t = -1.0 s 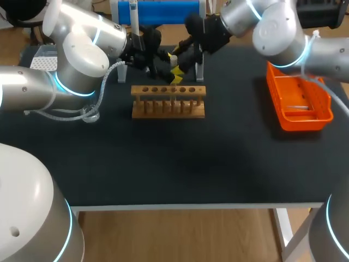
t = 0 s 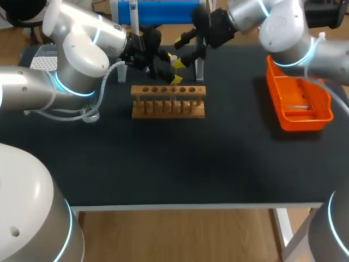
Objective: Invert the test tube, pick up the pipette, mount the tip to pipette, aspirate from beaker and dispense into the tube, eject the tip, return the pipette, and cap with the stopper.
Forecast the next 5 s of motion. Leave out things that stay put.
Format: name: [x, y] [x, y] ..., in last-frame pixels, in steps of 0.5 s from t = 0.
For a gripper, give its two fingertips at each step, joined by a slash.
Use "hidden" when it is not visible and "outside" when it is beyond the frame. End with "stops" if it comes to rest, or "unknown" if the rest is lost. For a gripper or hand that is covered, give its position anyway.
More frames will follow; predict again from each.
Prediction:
robot's right gripper: [172, 66]/[172, 49] [176, 63]/[175, 46] [178, 60]/[176, 47] [176, 54]/[175, 53] [170, 55]/[170, 55] [168, 53]/[168, 53] [168, 55]/[168, 55] [168, 56]/[168, 56] [168, 55]/[168, 55] [171, 49]/[171, 49] [181, 48]/[181, 48]

